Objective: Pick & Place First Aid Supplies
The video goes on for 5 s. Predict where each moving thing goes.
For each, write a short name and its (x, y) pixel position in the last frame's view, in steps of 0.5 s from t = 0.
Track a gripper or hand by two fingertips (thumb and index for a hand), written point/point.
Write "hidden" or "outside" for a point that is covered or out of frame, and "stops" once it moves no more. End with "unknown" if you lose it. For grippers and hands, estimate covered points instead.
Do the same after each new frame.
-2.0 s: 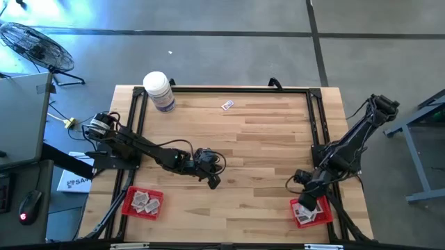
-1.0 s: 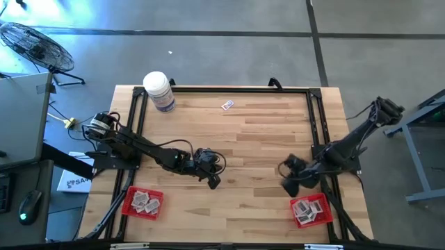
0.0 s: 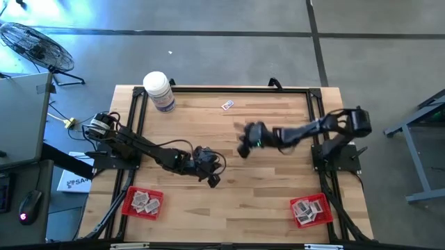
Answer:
small white packet: (227, 105) (227, 105) (227, 105) (227, 105) hidden hidden hidden (245, 111) stops
robot's right gripper: (238, 139)/(238, 138) (231, 105)/(231, 105) (233, 101)/(236, 100) (230, 103)/(234, 102) (227, 102)/(230, 101) (232, 104)/(236, 103) (245, 111)/(248, 109) (246, 110)/(250, 109) (248, 116)/(252, 116) stops

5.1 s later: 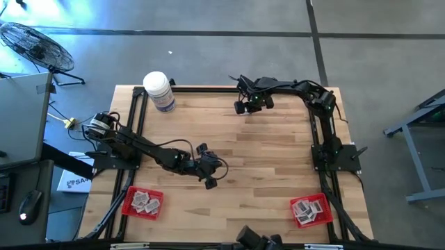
small white packet: (245, 112) hidden hidden (234, 167) (234, 171) (234, 171) (233, 171) hidden hidden (153, 203) hidden
robot's left gripper: (222, 165)/(222, 165) (220, 161)/(220, 161) (219, 163)/(219, 163) (226, 176)/(226, 176) (229, 167)/(230, 174) (230, 168)/(231, 175) (230, 172)/(230, 172) (222, 175)/(222, 175) (159, 193)/(159, 193) (146, 202)/(146, 202) (150, 205)/(150, 206)
robot's right gripper: (249, 113)/(249, 113) (247, 114)/(247, 114) (244, 143)/(244, 143) (241, 164)/(241, 164) (240, 170)/(240, 170) (235, 172)/(235, 172) (235, 172)/(235, 172) (240, 174)/(241, 169) stops

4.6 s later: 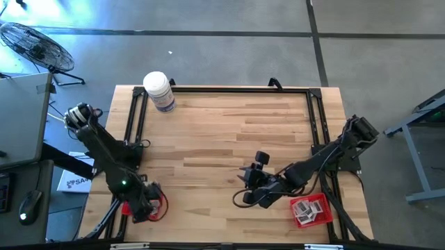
robot's left gripper: (147, 204)/(147, 204) (150, 203)/(150, 205) (151, 197)/(152, 202) (192, 186)/(191, 192) (223, 178)/(224, 184) (221, 173)/(222, 179) (202, 147)/(204, 152) (189, 135)/(192, 140) (183, 130)/(186, 134) (176, 131)/(178, 135) (176, 134)/(177, 139)
robot's right gripper: (238, 175)/(240, 169) (238, 174)/(239, 169) (238, 174)/(240, 168) (238, 164)/(241, 159) (238, 177)/(239, 171) (235, 173)/(236, 167) (252, 150)/(254, 145) (274, 144)/(274, 139) (277, 144)/(277, 139) (277, 146)/(277, 141) (276, 140)/(276, 135)

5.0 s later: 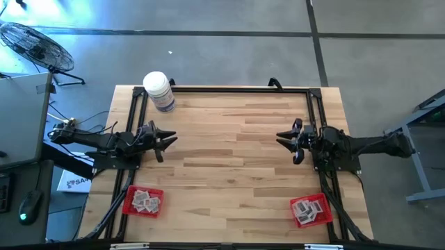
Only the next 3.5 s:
human hand: outside outside outside outside outside outside (1, 244)/(6, 235) (14, 213)/(26, 200)

